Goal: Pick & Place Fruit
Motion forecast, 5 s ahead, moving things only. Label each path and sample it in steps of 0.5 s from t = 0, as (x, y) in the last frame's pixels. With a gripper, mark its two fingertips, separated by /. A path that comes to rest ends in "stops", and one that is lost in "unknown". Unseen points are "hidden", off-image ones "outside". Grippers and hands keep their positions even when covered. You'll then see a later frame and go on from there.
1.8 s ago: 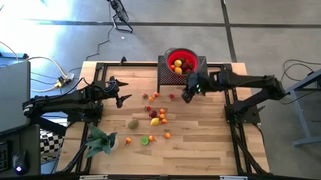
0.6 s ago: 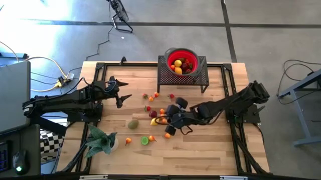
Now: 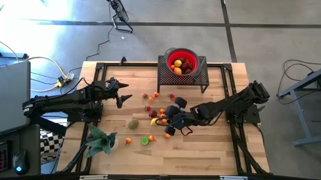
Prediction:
robot's left gripper: (129, 85)/(132, 95) (129, 86)/(132, 96) (130, 86)/(133, 95) (130, 86)/(133, 95) (130, 86)/(133, 94) (131, 85)/(134, 93) (136, 90)/(138, 98) (140, 94)/(144, 103) (136, 97)/(142, 107) (127, 108)/(134, 117) (130, 111)/(136, 120)
robot's right gripper: (163, 115)/(164, 113) (167, 118)/(168, 116) (172, 113)/(173, 111) (179, 109)/(180, 108) (198, 98)/(198, 97) (204, 90)/(204, 89) stops

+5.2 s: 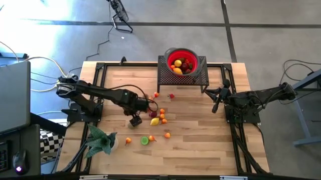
whole brown kiwi: (133, 124) (133, 124) (133, 124) (133, 124) (133, 124) (133, 123) (134, 122) (139, 118) (144, 111) (149, 101) (151, 94)
robot's left gripper: (131, 111)/(136, 120) (128, 118)/(132, 128) (131, 121)/(134, 130) (130, 121)/(134, 130) (130, 122)/(133, 128) (130, 122)/(132, 128) (131, 122)/(133, 128) (138, 120)/(140, 126) (143, 112)/(145, 117) (151, 101)/(152, 108) (152, 93)/(154, 99)

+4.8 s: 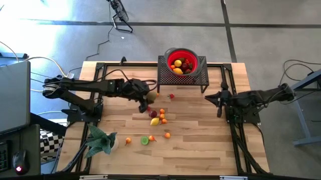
whole brown kiwi: (151, 96) (152, 91) (157, 80) (162, 68) (167, 57) (170, 55) (172, 54) (173, 54) (174, 55) stops
robot's left gripper: (152, 95)/(154, 102) (153, 89)/(156, 95) (156, 80)/(159, 87) (157, 65)/(160, 72) (168, 53)/(172, 59) (178, 48)/(182, 54) (173, 52)/(178, 57) (171, 56)/(176, 60) (172, 56)/(177, 60) (174, 58)/(179, 62) (174, 58)/(179, 62)

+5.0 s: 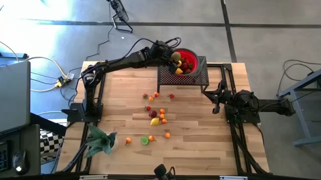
whole brown kiwi: (176, 57) (175, 63) stops
robot's left gripper: (174, 58)/(179, 62) (175, 60)/(182, 67) (178, 55)/(185, 63) (178, 52)/(184, 60) (168, 59)/(172, 65) (158, 81)/(160, 85) (150, 89)/(153, 93) (141, 95)/(144, 98) (143, 98)/(146, 101) stops

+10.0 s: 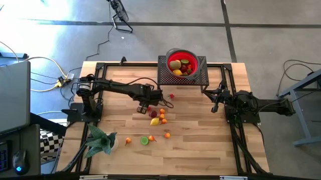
robot's left gripper: (149, 98)/(148, 102) (149, 94)/(148, 98) (148, 96)/(148, 100) (148, 94)/(147, 98) (147, 95)/(147, 97) (147, 96)/(147, 97) (152, 94)/(152, 94) (163, 96)/(163, 96) (176, 84)/(176, 84) (181, 64)/(181, 64) (180, 59)/(180, 59)

